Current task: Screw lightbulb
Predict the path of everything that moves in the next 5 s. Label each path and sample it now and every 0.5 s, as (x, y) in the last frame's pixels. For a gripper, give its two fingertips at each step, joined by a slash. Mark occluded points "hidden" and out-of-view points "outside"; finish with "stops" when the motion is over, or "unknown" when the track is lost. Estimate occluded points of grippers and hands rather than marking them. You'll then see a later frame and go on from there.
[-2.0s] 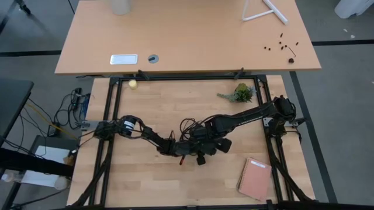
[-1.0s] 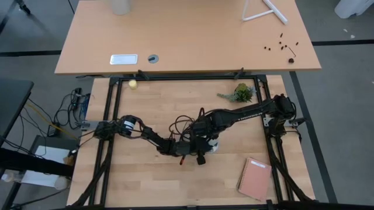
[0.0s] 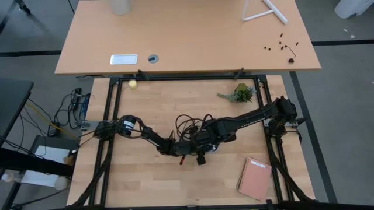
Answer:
robot's right gripper: (205, 143)/(219, 140) (207, 142)/(216, 138) (209, 145)/(213, 136) (214, 145)/(207, 137) (216, 141)/(205, 140) (215, 151)/(204, 141) (207, 147)/(212, 133) (205, 145)/(217, 138) (205, 143)/(220, 140) (207, 143)/(217, 140) (209, 146)/(213, 137)

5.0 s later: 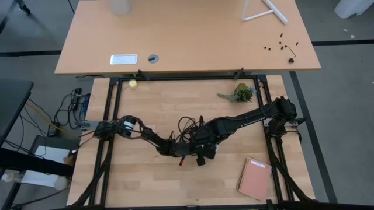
robot's right gripper: (209, 146)/(213, 137) (214, 148)/(205, 140) (215, 141)/(204, 144) (215, 146)/(203, 142) (218, 153)/(215, 139) (209, 152)/(220, 143) (205, 148)/(218, 144) (207, 148)/(219, 143) (208, 150)/(215, 142) (213, 151)/(208, 141) (216, 148)/(207, 140)

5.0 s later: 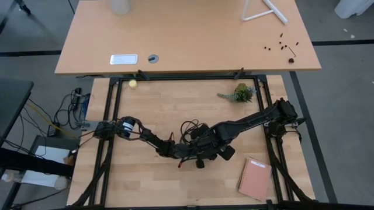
round white lamp socket: hidden hidden (205, 157) (202, 151) (197, 141) (194, 136) stops
black power cord: (192, 133) (192, 136) (193, 139) (189, 137) (182, 132) (178, 130) stops
robot's left gripper: (212, 144)/(214, 151) (211, 153)/(210, 161) (209, 155)/(207, 162) (206, 145)/(206, 152) (196, 132)/(198, 138) (195, 131)/(198, 139) (195, 131)/(198, 141) (194, 131)/(196, 141) (189, 132)/(191, 143) (184, 145)/(184, 159) (172, 147)/(170, 161)
robot's right gripper: (216, 148)/(207, 140) (216, 155)/(205, 149) (209, 143)/(198, 143) (222, 137)/(212, 131) (217, 133)/(215, 123) (219, 136)/(220, 126) (218, 137)/(221, 124) (217, 129)/(221, 115) (217, 137)/(221, 124) (223, 144)/(223, 130) (228, 149)/(227, 135)

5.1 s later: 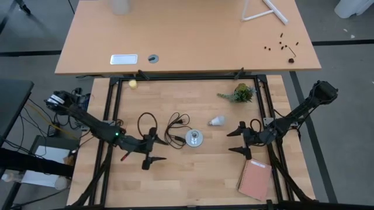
robot's left gripper: (169, 146)/(167, 159) (163, 143)/(161, 156) (157, 147)/(154, 158) (156, 149)/(151, 160) (156, 149)/(152, 160) (154, 145)/(149, 157) (148, 139)/(142, 151) (145, 136)/(140, 148) (146, 130)/(143, 142) stops
robot's right gripper: (228, 149)/(227, 135) (228, 149)/(226, 135) (229, 148)/(227, 134) (232, 146)/(230, 132) (236, 142)/(233, 129) (240, 138)/(235, 126) (238, 135)/(235, 123) (236, 128)/(234, 116) stops

